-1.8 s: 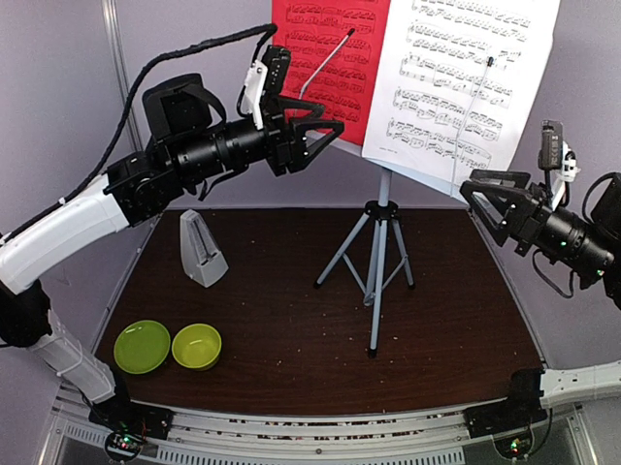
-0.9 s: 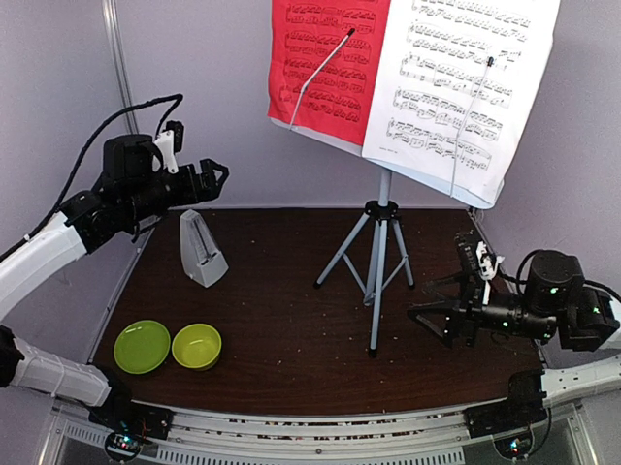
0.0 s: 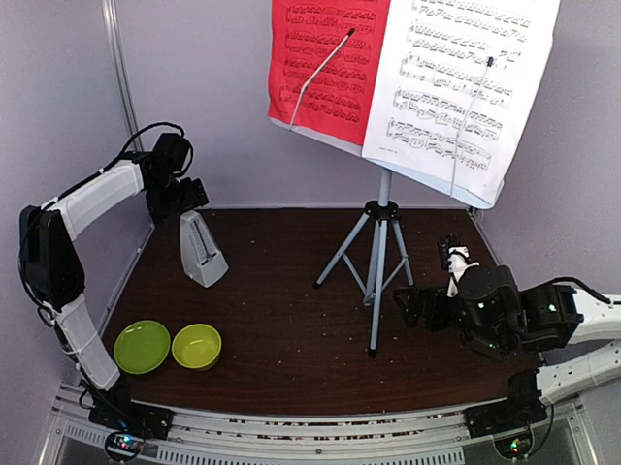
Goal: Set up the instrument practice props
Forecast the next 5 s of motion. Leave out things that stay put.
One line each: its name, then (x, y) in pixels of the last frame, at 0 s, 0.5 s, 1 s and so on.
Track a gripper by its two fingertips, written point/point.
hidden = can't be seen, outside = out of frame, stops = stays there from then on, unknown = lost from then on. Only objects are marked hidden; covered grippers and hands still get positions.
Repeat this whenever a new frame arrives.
white metronome: (202, 251) (202, 251) (202, 251) (202, 251) (202, 252) (206, 258) (248, 282) (277, 319) (283, 323) stops
robot's left gripper: (170, 219)/(202, 204) (175, 230)/(200, 216) (194, 235)/(208, 228) (179, 227)/(209, 214) (181, 231)/(203, 222) (184, 236)/(204, 228) (225, 256)/(248, 249) (254, 291)/(280, 287) (252, 282)/(297, 273) (188, 259)/(226, 252) (183, 264)/(219, 268)
robot's right gripper: (395, 294)/(435, 288) (408, 282)/(449, 284) (416, 280)/(453, 284) (409, 279)/(447, 282) (413, 278)/(449, 281) (406, 281)/(444, 281) (384, 285)/(423, 279) (368, 295)/(408, 283) (336, 281)/(377, 265) (278, 278)/(324, 264) (252, 291)/(297, 278)

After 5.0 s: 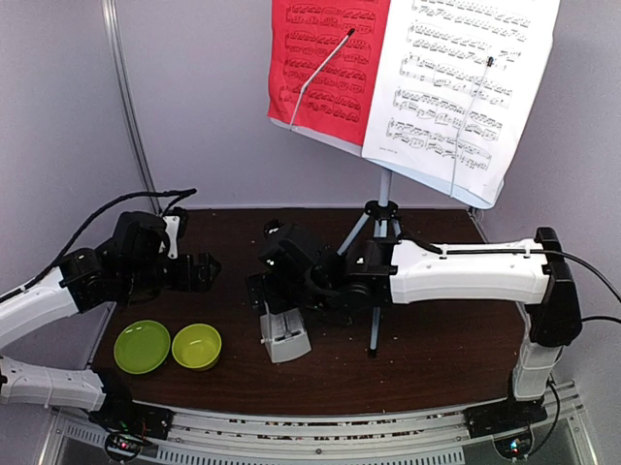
white metronome: (283, 323) (284, 323) (294, 331) (299, 336) (299, 337) (302, 338) (300, 337) (293, 329) (291, 333) stops
robot's left gripper: (183, 263)/(219, 266) (189, 276)/(221, 289) (222, 308)/(242, 337) (253, 330)/(265, 367) (271, 332)/(282, 365) (274, 335)/(282, 359) (273, 325)/(284, 358) (231, 271)/(260, 297) (222, 277)/(253, 298) (224, 285)/(254, 307) (224, 286)/(253, 305)
robot's right gripper: (251, 289)/(297, 276) (269, 290)/(295, 284) (288, 298)/(310, 290) (293, 300)/(313, 294) (293, 301)/(312, 295) (296, 301)/(315, 295) (296, 301)/(315, 295) (286, 289)/(307, 283) (279, 298)/(306, 290) (283, 295)/(320, 281) (326, 306)/(342, 294)

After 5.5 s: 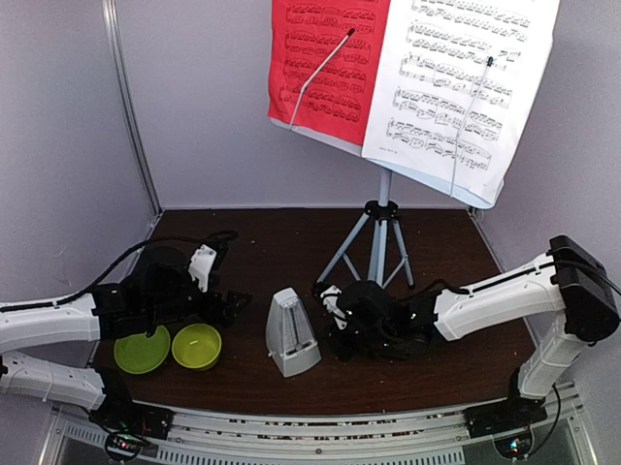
white metronome: (291, 335) (268, 343) (255, 347) (255, 345) (255, 341) (258, 326) (261, 311) (264, 298) (263, 293) (261, 287) (261, 286)
robot's left gripper: (220, 280)/(250, 297) (212, 261)/(242, 274) (228, 292)/(260, 308) (236, 310)/(270, 323) (243, 308)/(266, 316) (236, 276)/(258, 286) (241, 262)/(262, 273) (245, 259)/(266, 269) (246, 253)/(267, 264) (241, 248)/(263, 258) (240, 250)/(262, 259)
robot's right gripper: (321, 336)/(328, 330) (292, 346)/(299, 341) (274, 352)/(281, 346) (288, 322)/(298, 317) (292, 324)/(304, 317) (296, 313)/(313, 302) (287, 317)/(303, 305) (293, 310)/(303, 305) (295, 301)/(296, 300) (292, 292)/(292, 292) (293, 291)/(293, 291)

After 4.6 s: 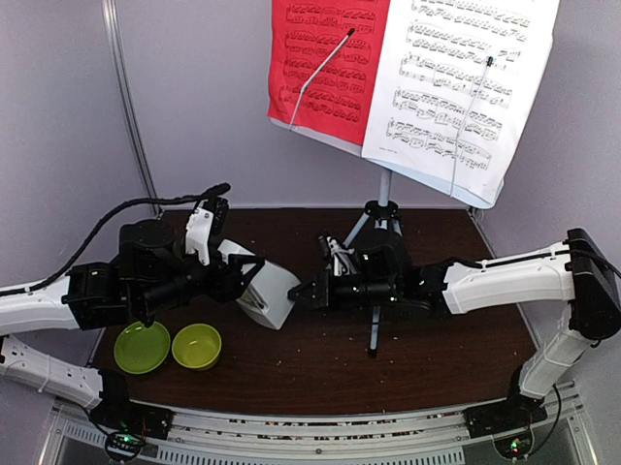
white metronome: (261, 286) (261, 285) (261, 283) (262, 281) (263, 283) (264, 289) (269, 298) (280, 310) (295, 320) (302, 323) (298, 316)
light blue tripod music stand: (398, 165) (398, 165) (398, 165) (398, 165) (398, 165) (398, 165) (399, 165) (401, 165) (412, 168) (439, 173) (454, 176)
red sheet music: (327, 64) (327, 64) (327, 64) (327, 64) (327, 64) (327, 64) (328, 64) (330, 64) (343, 66) (382, 69) (404, 70)
white sheet music: (458, 87) (458, 87) (458, 87) (458, 87) (458, 87) (458, 87) (459, 88) (462, 89) (479, 93) (518, 106) (538, 115)
robot's left gripper: (240, 250)/(262, 260) (240, 249)/(262, 259) (238, 248)/(261, 257) (241, 247)/(263, 259) (244, 248)/(265, 263) (242, 247)/(264, 260) (251, 263)/(273, 275) (277, 277)/(297, 290) (291, 283)/(308, 298) (300, 288)/(317, 307) (289, 279)/(306, 296)
robot's right gripper: (292, 292)/(293, 292) (293, 289)/(293, 290) (292, 287)/(292, 287) (293, 285)/(294, 286) (294, 285)/(295, 286) (295, 284)/(295, 285) (312, 272)/(319, 295) (313, 268)/(325, 293) (321, 268)/(334, 287) (332, 274)/(349, 288) (313, 269)/(333, 280)

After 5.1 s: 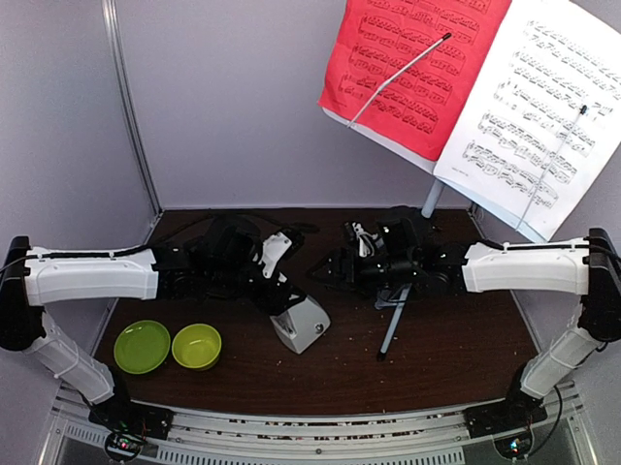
light blue tripod music stand: (457, 177) (484, 182) (511, 186) (528, 189) (535, 192) (540, 194) (540, 193) (540, 192) (533, 189) (499, 178) (470, 167)
red sheet music: (408, 71) (456, 78) (505, 86) (538, 92) (556, 97) (568, 101) (569, 101) (568, 100) (559, 97) (522, 84) (478, 67)
white sheet music: (541, 116) (570, 140) (599, 164) (615, 179) (619, 185) (619, 189) (619, 189) (619, 188) (619, 180) (583, 135) (554, 108)
robot's left gripper: (287, 280)/(304, 296) (284, 276)/(301, 292) (309, 203)/(328, 237) (291, 203)/(306, 239) (321, 255)/(331, 292) (385, 256)/(396, 287) (408, 235)/(420, 265) (431, 248)/(435, 259) (431, 258)/(433, 262) (416, 255)/(418, 259) (402, 252)/(405, 256)
robot's right gripper: (308, 274)/(328, 285) (294, 269)/(313, 278) (300, 248)/(323, 254) (289, 234)/(310, 242) (287, 185)/(306, 197) (278, 172)/(296, 183) (282, 179)/(301, 190) (287, 186)/(307, 196) (280, 195)/(300, 204) (248, 207)/(268, 214) (232, 195)/(249, 203)

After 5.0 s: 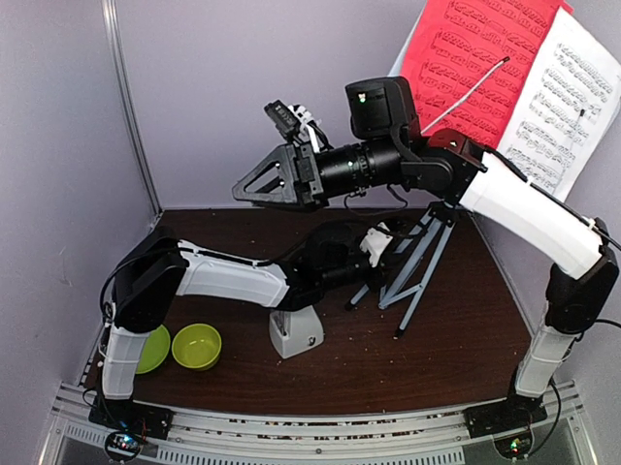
light blue tripod music stand: (471, 168) (456, 164) (442, 160) (435, 159) (436, 159) (437, 160) (431, 159) (419, 156) (401, 152) (385, 148) (383, 148)
red sheet music: (479, 67) (447, 66) (416, 65) (401, 64) (404, 64) (406, 65) (394, 65) (373, 64) (343, 63) (321, 60) (320, 60)
white sheet music: (555, 108) (538, 99) (519, 91) (507, 88) (510, 90) (512, 91) (503, 88) (486, 83) (460, 76) (438, 71) (437, 70)
robot's left gripper: (402, 252)/(405, 256) (393, 252)/(396, 256) (383, 246)/(386, 249) (380, 243)/(382, 246) (380, 243)/(383, 247) (381, 243)/(383, 247) (380, 243)/(382, 246) (362, 227)/(377, 244) (316, 183)/(335, 203) (294, 225)/(307, 242) (341, 242)/(349, 261)
robot's right gripper: (234, 194)/(251, 202) (240, 264)/(256, 254) (329, 280)/(345, 263) (386, 289)/(403, 281) (403, 284)/(423, 282) (401, 262)/(420, 263) (398, 253)/(403, 253) (396, 254)/(401, 254) (385, 249)/(390, 248) (372, 242)/(377, 241) (371, 241)/(376, 240)

